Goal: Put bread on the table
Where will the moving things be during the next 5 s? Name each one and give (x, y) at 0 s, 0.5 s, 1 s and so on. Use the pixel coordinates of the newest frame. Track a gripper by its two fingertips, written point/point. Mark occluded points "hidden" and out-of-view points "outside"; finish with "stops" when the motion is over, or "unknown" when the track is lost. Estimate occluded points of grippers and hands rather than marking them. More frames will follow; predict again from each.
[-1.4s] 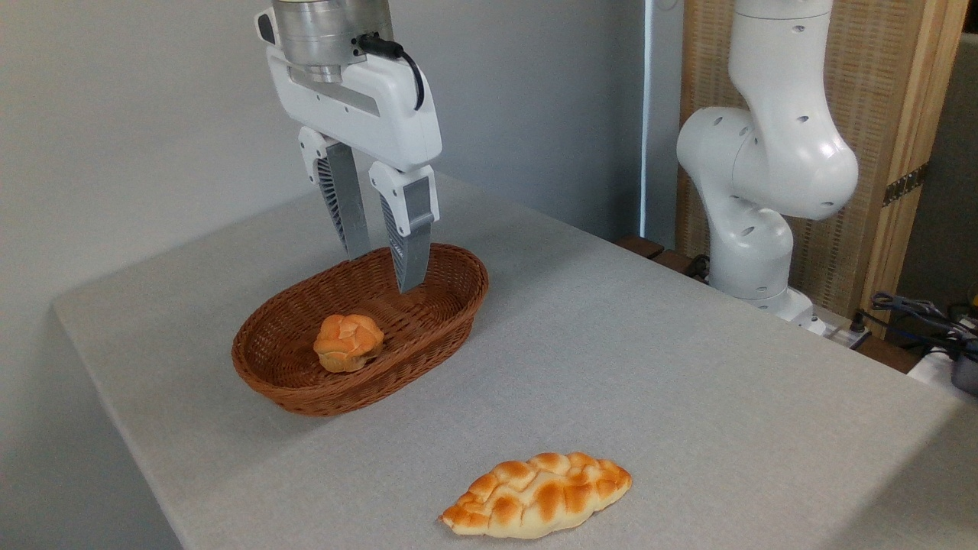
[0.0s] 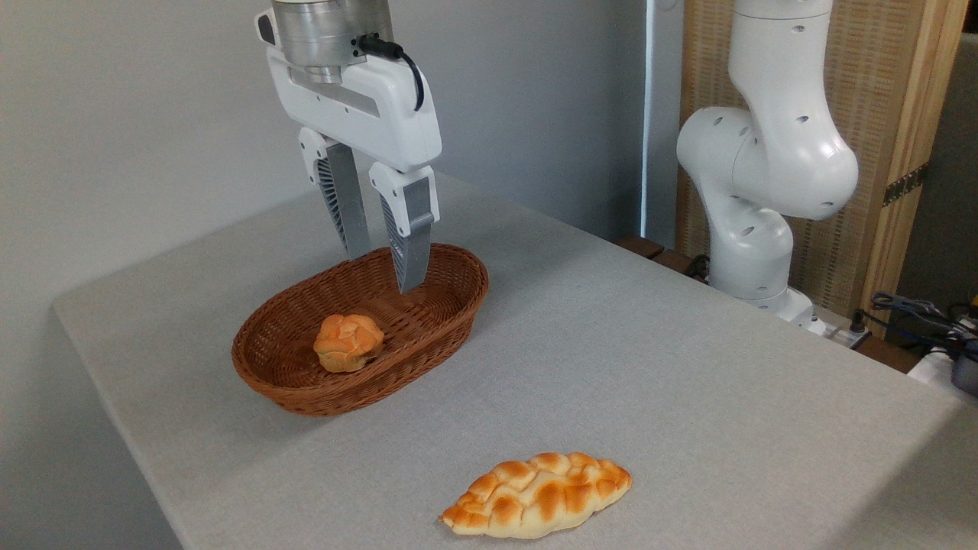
round orange bread roll: (348, 342) (348, 342) (348, 342) (348, 342) (348, 342) (348, 342) (348, 342) (348, 342) (347, 362) (346, 387) (355, 417)
robot gripper: (358, 255)/(410, 289) (358, 255)/(410, 289) (349, 257)/(398, 291) (328, 263)/(370, 297) (307, 268)/(342, 303) (322, 298)/(350, 333) (333, 324)/(357, 360) (338, 336)/(354, 358) (338, 353)/(352, 374) (336, 373)/(350, 397) (342, 402)/(358, 430)

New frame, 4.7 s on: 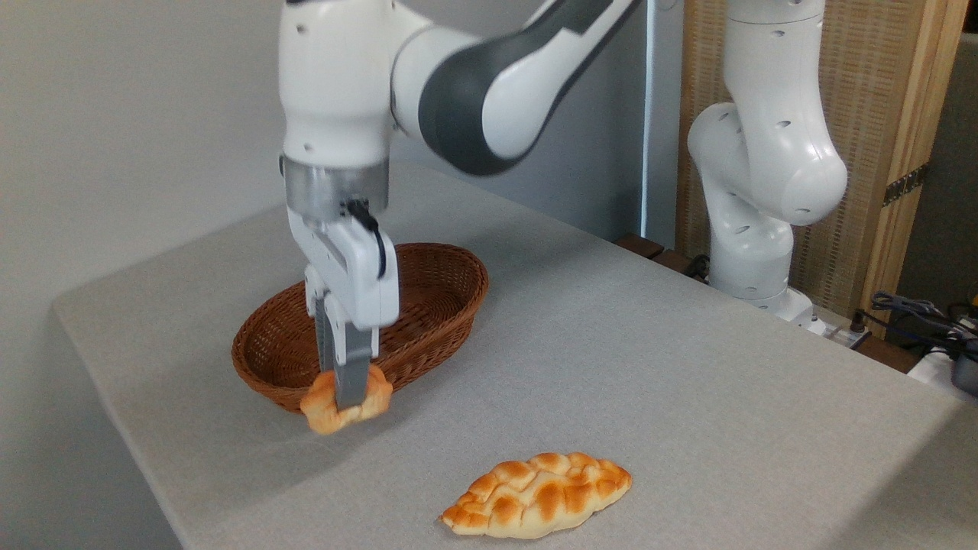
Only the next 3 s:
round orange bread roll: (345, 397) (361, 431) (375, 492) stops
robot gripper: (335, 380)/(350, 406) (347, 417)/(364, 446) (351, 347)/(379, 392) (350, 231)/(394, 275) (356, 214)/(405, 253) (360, 226)/(406, 262) (363, 238)/(407, 272)

